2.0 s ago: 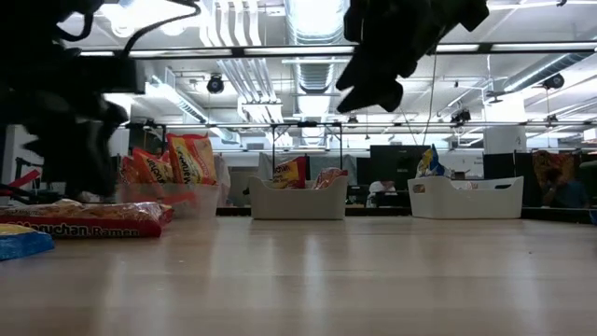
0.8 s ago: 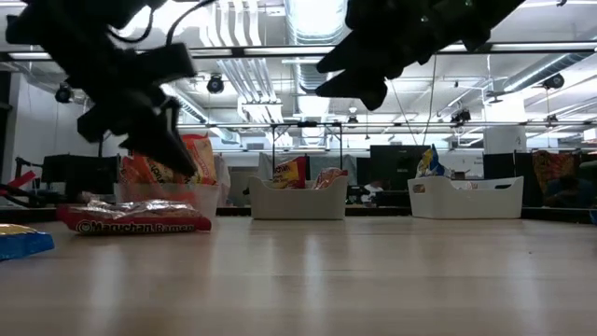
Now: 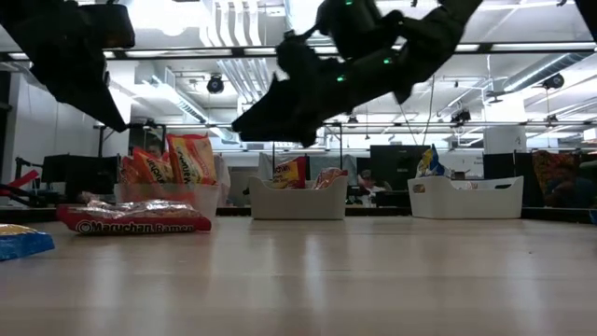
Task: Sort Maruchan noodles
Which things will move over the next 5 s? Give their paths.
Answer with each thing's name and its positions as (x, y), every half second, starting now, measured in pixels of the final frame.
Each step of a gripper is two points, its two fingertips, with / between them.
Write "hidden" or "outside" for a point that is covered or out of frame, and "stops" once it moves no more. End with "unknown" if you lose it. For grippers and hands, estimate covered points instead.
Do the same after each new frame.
red Maruchan ramen packet: (135, 217) (135, 217) (135, 217) (138, 216) (142, 215) (146, 213) (150, 197) (166, 154) (196, 116) (224, 114) (250, 131)
robot's left gripper: (122, 129)/(122, 128) (115, 134)/(115, 131) (105, 160)/(114, 154) (94, 188)/(114, 177) (91, 205)/(121, 190) (121, 206)/(141, 195) (140, 179)/(141, 179) (178, 103)/(178, 103) (206, 69)/(206, 69) (244, 72)/(244, 72) (258, 103)/(258, 103)
robot's right gripper: (235, 127)/(241, 135) (182, 160)/(183, 160) (187, 204)/(187, 204) (201, 232)/(201, 232) (202, 233)/(202, 233) (202, 233)/(202, 233) (211, 219)/(211, 219) (252, 131)/(252, 131) (324, 63)/(324, 63) (356, 60)/(356, 60) (358, 64)/(358, 64)

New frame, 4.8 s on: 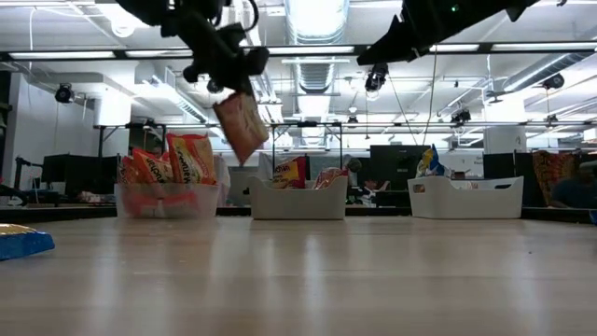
red Maruchan ramen packet: (242, 126) (263, 139) (266, 163) (265, 170) (265, 174) (270, 176) (273, 182) stops
crumpled blue Maruchan ramen packet: (595, 217) (595, 217) (595, 217) (595, 217) (595, 217) (595, 217) (595, 217) (595, 217) (595, 217) (595, 217) (538, 215)
robot's left gripper: (249, 91)/(249, 91) (268, 104)/(268, 104) (277, 126)/(277, 126) (279, 132)/(279, 132) (272, 142)/(273, 142) (265, 129)/(277, 133) (259, 164)/(268, 169) (260, 120)/(269, 124) (251, 69)/(253, 65) (239, 57)/(238, 51) (240, 58)/(239, 52)
robot's right gripper: (357, 62)/(357, 62) (361, 72)/(361, 72) (363, 77)/(363, 77) (363, 78)/(363, 78) (363, 79)/(363, 79) (364, 79)/(364, 79) (363, 79)/(363, 79) (363, 78)/(363, 78) (407, 50)/(408, 50) outside outside

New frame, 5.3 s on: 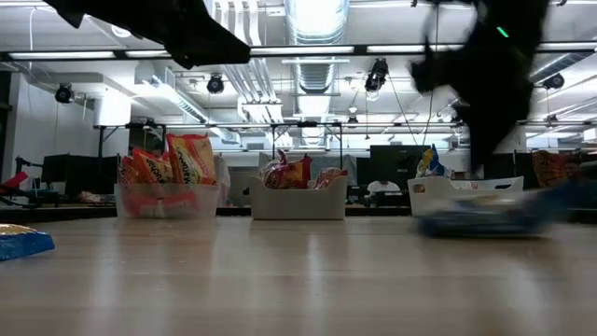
crumpled blue Maruchan ramen packet: (494, 215) (381, 211) (381, 211) (381, 211) (380, 211) (376, 210) (369, 205) (364, 199) (373, 147) (402, 106) (447, 113)
robot's left gripper: (247, 59)/(247, 53) (277, 90)/(278, 88) (320, 153)/(324, 156) (332, 183)/(339, 188) (327, 206)/(333, 213) (325, 209)/(331, 215) (324, 210)/(330, 216) (324, 205)/(330, 211) (292, 146)/(298, 149) (267, 88)/(272, 84) (261, 94)/(265, 89)
robot's right gripper: (490, 184)/(490, 184) (403, 114)/(403, 114) (427, 162)/(427, 162) (443, 181)/(448, 185) (418, 188)/(443, 207) (388, 192)/(408, 217) (363, 196)/(378, 217) (366, 190)/(369, 195) (367, 134)/(368, 137) (397, 80)/(398, 81) (447, 100)/(449, 99)

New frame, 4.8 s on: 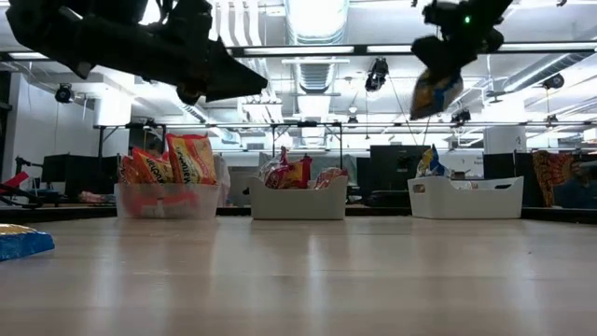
crumpled blue Maruchan ramen packet: (437, 91) (464, 146) (459, 166) (462, 171) (466, 169) stops
robot's left gripper: (260, 88)/(264, 82) (262, 99)/(266, 94) (262, 98)/(267, 93) (262, 98)/(267, 92) (261, 101)/(266, 95) (261, 102)/(266, 96) (261, 102)/(266, 96) (261, 103)/(266, 96) (261, 103)/(266, 96) (250, 78)/(246, 66) outside
robot's right gripper: (430, 81)/(432, 80) (458, 133)/(460, 132) (451, 152)/(454, 151) (442, 159)/(452, 155) (413, 121)/(428, 121) (383, 84)/(397, 89) (369, 86)/(380, 94) (366, 70)/(371, 83) (359, 42)/(360, 60) stops

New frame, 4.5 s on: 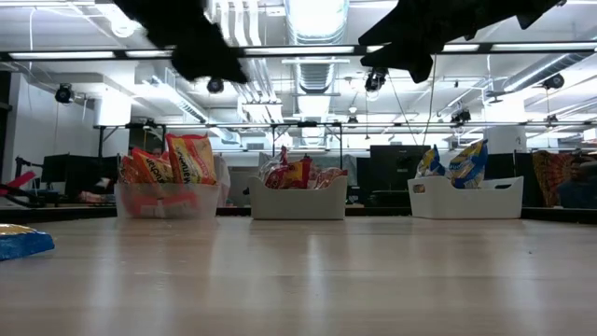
flat blue Maruchan ramen packet: (17, 243) (27, 242) (37, 241) (52, 239) (91, 228) (154, 222) (205, 220) (211, 219) (213, 219) (219, 219) (226, 219)
robot's left gripper: (250, 78)/(246, 66) outside outside (105, 192)/(105, 192) (177, 167)/(177, 167) (70, 221)/(70, 221) (201, 167)/(201, 167) (163, 199)/(163, 199) (161, 217)/(161, 217) (172, 237)/(172, 237) (173, 242)/(173, 242)
robot's right gripper: (359, 42)/(360, 60) (360, 45)/(361, 62) (359, 42)/(361, 60) (359, 42)/(361, 61) (356, 58)/(363, 76) (328, 100)/(337, 115) (301, 115)/(313, 129) (290, 164)/(306, 178) (278, 185)/(295, 200) (275, 201)/(300, 222) (268, 198)/(294, 220)

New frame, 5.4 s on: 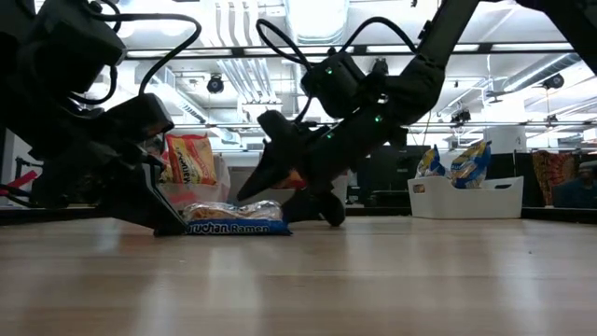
crumpled blue Maruchan ramen packet: (470, 169) (470, 169) (470, 169) (470, 169) (470, 169) (470, 169) (478, 175) (478, 175) (482, 177) (486, 179) (490, 181)
flat blue Maruchan ramen packet: (229, 219) (228, 216) (233, 203) (262, 149) (346, 100) (471, 104) (491, 140) (460, 136) (463, 150) (467, 164) (470, 173)
robot's left gripper: (173, 242)/(173, 242) (175, 240)/(175, 240) (178, 226)/(178, 226) (180, 170)/(180, 170) (195, 103)/(195, 103) (201, 92)/(201, 92) (201, 91)/(201, 91) (201, 92)/(201, 92) (203, 91)/(203, 91) (203, 91)/(203, 91) (205, 85)/(205, 85)
robot's right gripper: (240, 209)/(262, 232) (240, 210)/(251, 221) (245, 190)/(246, 191) (261, 120)/(262, 122) (337, 68)/(338, 69) (464, 82)/(466, 81) (486, 118)/(488, 118) (463, 113)/(465, 113) (468, 155)/(470, 154) (464, 151)/(477, 146) (459, 148)/(463, 146)

